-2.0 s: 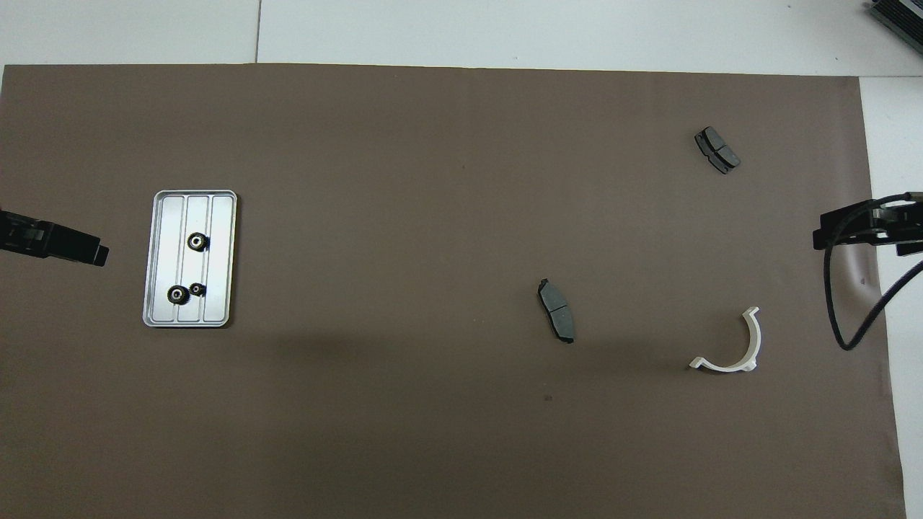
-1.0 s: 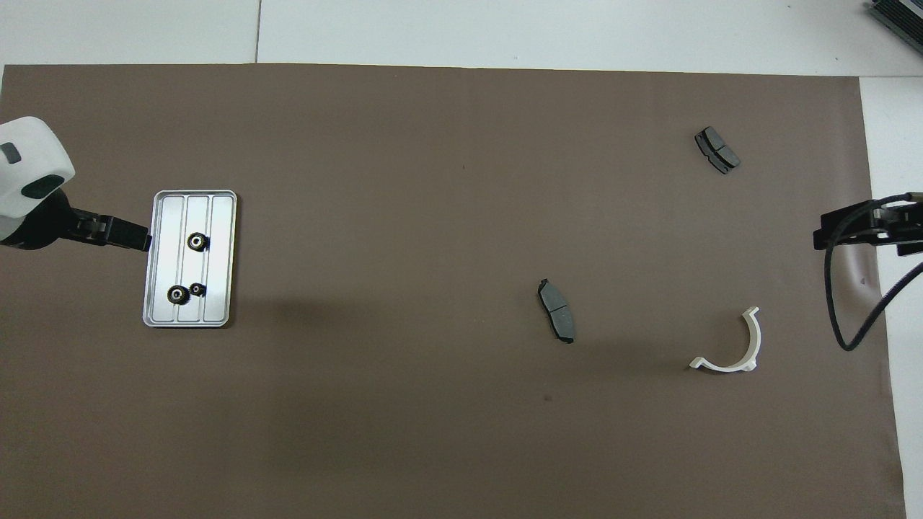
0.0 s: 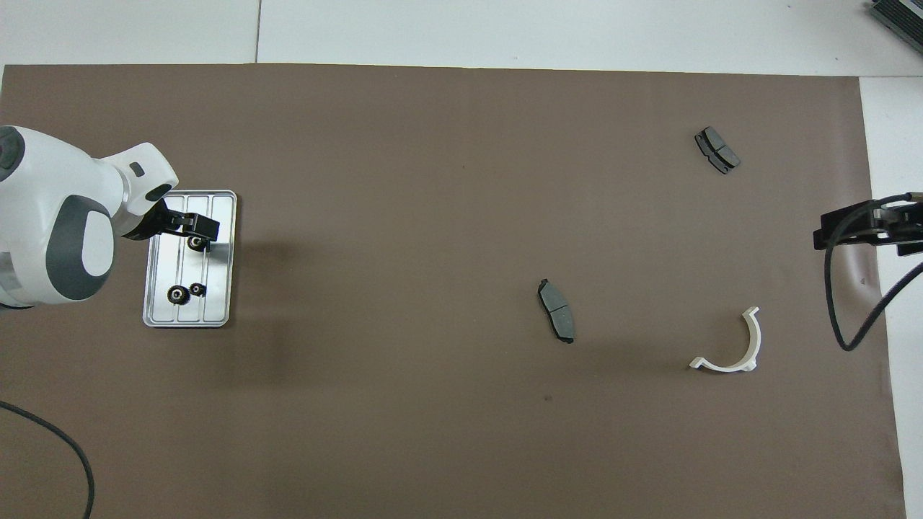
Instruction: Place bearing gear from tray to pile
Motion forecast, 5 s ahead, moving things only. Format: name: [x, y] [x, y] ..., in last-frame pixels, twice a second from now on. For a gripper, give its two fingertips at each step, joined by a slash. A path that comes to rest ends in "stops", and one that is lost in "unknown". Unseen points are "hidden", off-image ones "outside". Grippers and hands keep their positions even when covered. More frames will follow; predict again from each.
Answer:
black bearing gear: [198, 241] [198, 241] [198, 241] [198, 241] [198, 241] [198, 241] [200, 241] [228, 225] [375, 234] [459, 258] [451, 266]
robot's left gripper: [211, 233]/[160, 227] [210, 234]/[160, 229] [216, 241]/[167, 238] [205, 244]/[170, 243] [207, 246]/[177, 246] [206, 246]/[181, 246] [203, 246]/[186, 246] [225, 233]/[207, 234] [353, 238]/[335, 243] [442, 265]/[424, 269] [449, 252]/[401, 264]
robot's right gripper: [900, 245]/[821, 240] [900, 245]/[821, 240] [900, 245]/[821, 240] [900, 245]/[821, 240] [900, 245]/[821, 240] [900, 245]/[821, 240] [900, 245]/[821, 240] [900, 245]/[821, 240] [895, 238]/[817, 232] [828, 221]/[756, 221] [732, 204]/[668, 203]

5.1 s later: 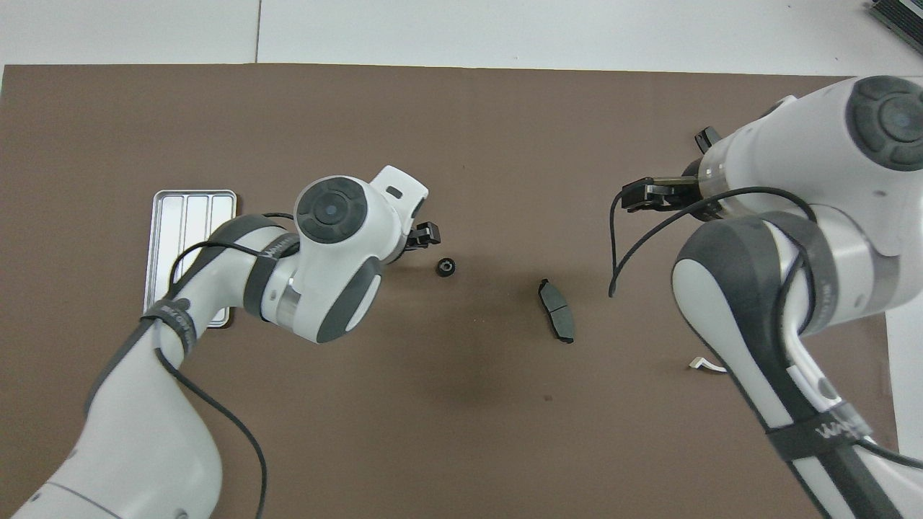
robot's left gripper: [427, 242]/[378, 254] [269, 227]/[213, 236] [228, 266]/[176, 279] [226, 275]/[188, 300] [215, 278]/[190, 298] [205, 274]/[183, 293] [206, 278]/[188, 293] stops
robot's right gripper: [702, 206]/[639, 204] [564, 236]/[507, 230] [494, 263]/[443, 262] [475, 263]/[426, 263] [468, 263]/[429, 264] [461, 264]/[436, 265] [458, 258]/[439, 258] [518, 220]/[498, 217] [645, 196]/[625, 196] [715, 218]/[696, 221] [718, 226]/[701, 228]

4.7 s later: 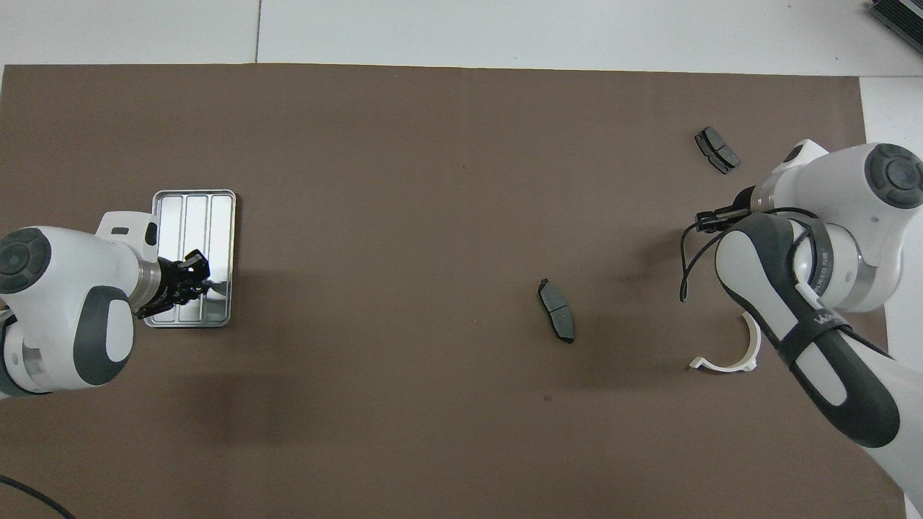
small black bearing gear: [198, 290] [198, 290] [198, 290] [202, 286] [294, 256] [404, 264] [444, 281] [431, 280] hidden hidden hidden
robot's left gripper: [203, 281]/[192, 290] [211, 278]/[194, 294] [209, 280]/[196, 291] [207, 277]/[197, 286] [262, 231]/[251, 239] [406, 263]/[394, 267] [440, 273]/[416, 276] [358, 215]/[310, 233] [214, 229]/[166, 239] [194, 269]/[149, 269] [199, 289]/[157, 288]
robot's right gripper: [719, 222]/[701, 224] [716, 226]/[699, 228] [720, 225]/[693, 228] [741, 206]/[691, 211] [740, 199]/[688, 200] [696, 193]/[642, 189] [654, 193]/[599, 188] [585, 216]/[531, 212] [505, 258]/[452, 255] [459, 275]/[410, 272] [455, 274]/[412, 271]

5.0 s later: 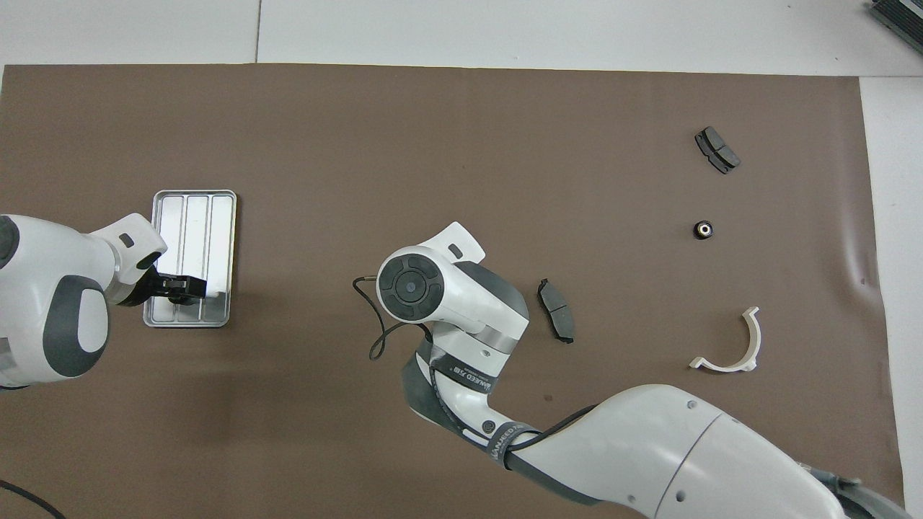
black bearing gear: [177, 294] [177, 294] [177, 294] [177, 294] [199, 266] [330, 274] [414, 281] [420, 284] [420, 284] [420, 284] hidden
robot's left gripper: [199, 289]/[157, 288] [193, 291]/[153, 293] [193, 292]/[160, 295] [187, 293]/[168, 294] [198, 271]/[180, 274] [320, 253]/[301, 258] [424, 284]/[406, 288] [412, 238]/[363, 251] [235, 202]/[176, 212] [140, 229]/[73, 232] [120, 247]/[47, 249]
robot's right gripper: [455, 274]/[413, 271] [448, 277]/[421, 276] [440, 276]/[427, 275] [452, 254]/[439, 253] [562, 193]/[548, 191] [642, 173]/[629, 172] [637, 187]/[625, 185] [640, 190]/[621, 188] [658, 181]/[608, 176] [583, 211]/[528, 206] [493, 261]/[438, 253]

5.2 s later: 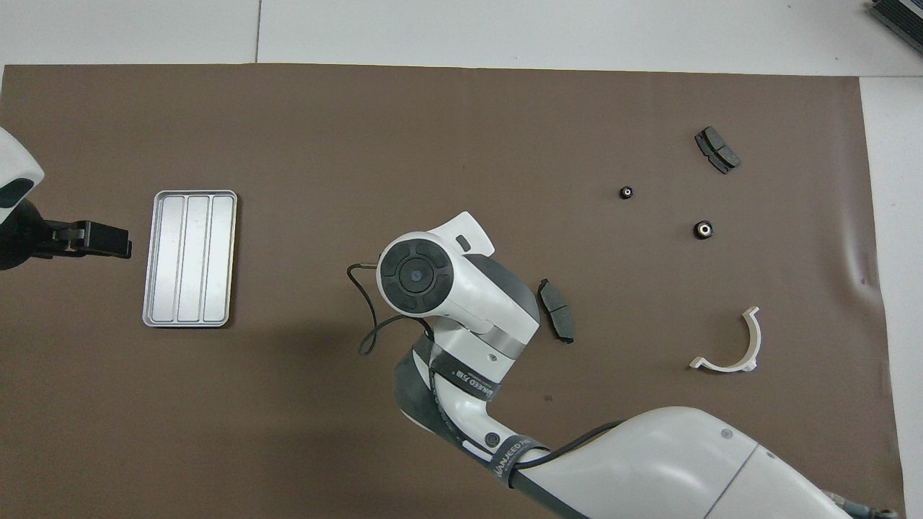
robot's right gripper: [461, 270]/[409, 263] [444, 274]/[393, 270] [449, 285]/[401, 282] [446, 284]/[399, 281] [448, 286]/[401, 283] [442, 286]/[407, 284] [435, 285]/[412, 284] [433, 281]/[415, 279] [487, 237]/[467, 232] [615, 214]/[594, 211] [669, 246]/[649, 246]

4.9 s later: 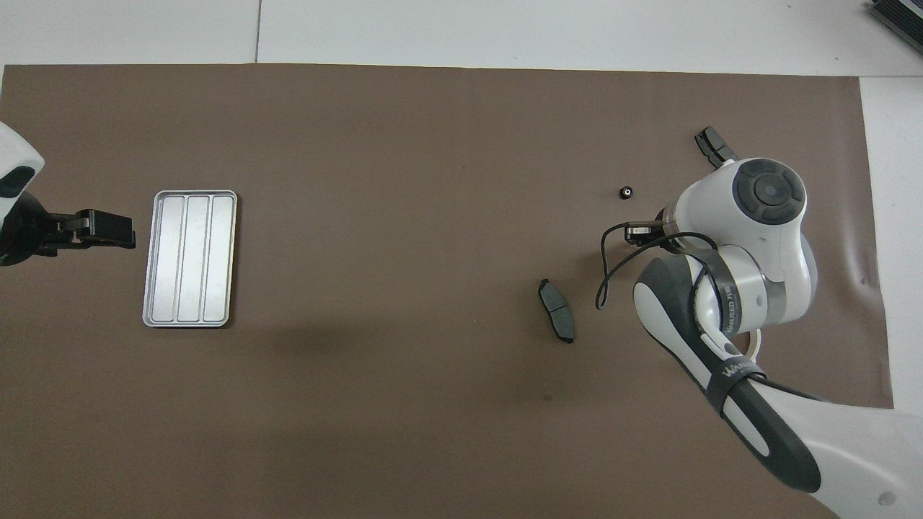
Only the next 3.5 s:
robot's right gripper: [660, 238]/[640, 238] [673, 269]/[655, 269] [682, 271]/[650, 271] [729, 233]/[675, 230] [816, 220]/[752, 212] [907, 241]/[830, 232] [901, 254]/[824, 245] [897, 250]/[818, 244]

